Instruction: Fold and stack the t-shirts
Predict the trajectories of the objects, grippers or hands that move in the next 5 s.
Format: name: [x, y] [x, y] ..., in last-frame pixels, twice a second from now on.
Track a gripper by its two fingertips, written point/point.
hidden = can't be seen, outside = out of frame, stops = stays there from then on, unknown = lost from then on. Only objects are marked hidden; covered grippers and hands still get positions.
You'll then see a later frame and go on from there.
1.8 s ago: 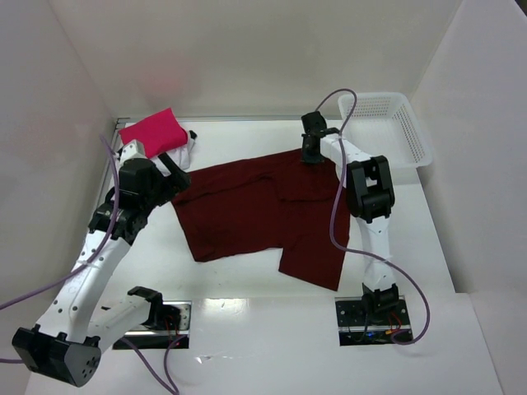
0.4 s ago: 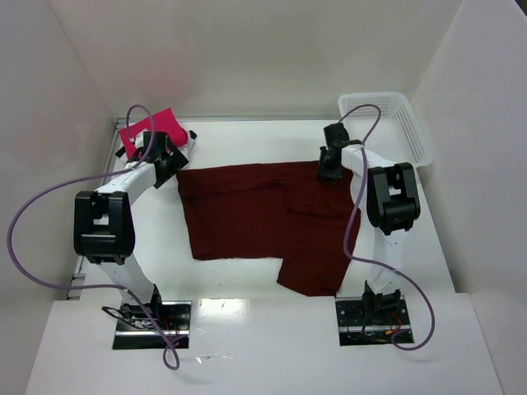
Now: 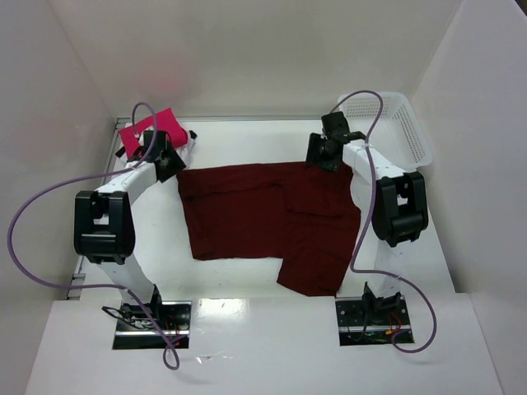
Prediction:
robot's left gripper: [172, 174]/[183, 167] [191, 183]/[191, 182] [190, 182]/[190, 182] [189, 177]/[189, 176] [176, 174]/[196, 166] [194, 211]/[215, 205] [188, 231]/[210, 227] [187, 240]/[206, 237] [190, 241]/[203, 239] [192, 241]/[200, 240] [197, 245]/[197, 245]
robot's right gripper: [306, 166]/[321, 170] [306, 173]/[316, 176] [306, 173]/[318, 176] [307, 175]/[320, 178] [303, 174]/[320, 178] [299, 183]/[317, 188] [299, 182]/[318, 187] [299, 184]/[318, 189] stops

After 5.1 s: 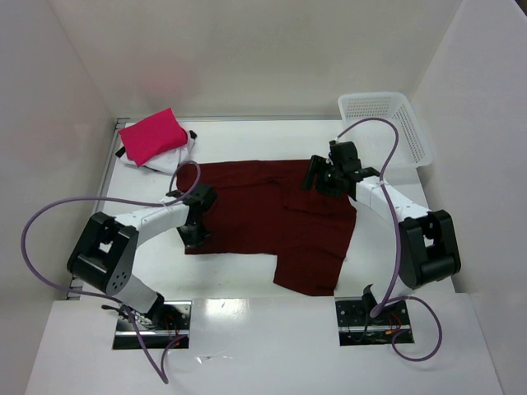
robot's left gripper: [195, 246]/[195, 246] [181, 240]/[181, 240] [166, 244]/[170, 235] [168, 242]/[177, 222] [171, 209]/[190, 192] [175, 206]/[196, 193] [164, 213]/[186, 197] [162, 229]/[183, 212] [163, 225]/[183, 208] [165, 225]/[186, 208] [161, 236]/[178, 215]
robot's right gripper: [301, 186]/[319, 192] [300, 187]/[318, 193] [300, 187]/[319, 192] [300, 190]/[323, 198] [299, 177]/[320, 184] [304, 181]/[326, 188] [308, 183]/[331, 191] [320, 195]/[340, 211] [306, 231]/[329, 245] [304, 246]/[328, 257] [297, 258]/[316, 264]

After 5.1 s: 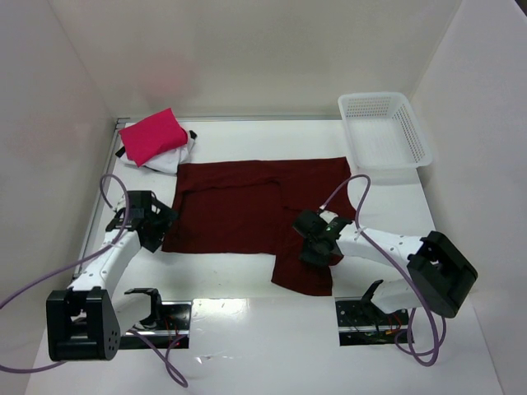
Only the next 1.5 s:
robot's left gripper: [162, 240]/[176, 218] [165, 257]/[174, 236] [167, 251]/[169, 246] [171, 247]/[171, 247]
robot's right gripper: [303, 260]/[311, 263] [303, 260]/[310, 262] [298, 251]/[323, 266] [301, 257]/[326, 271]

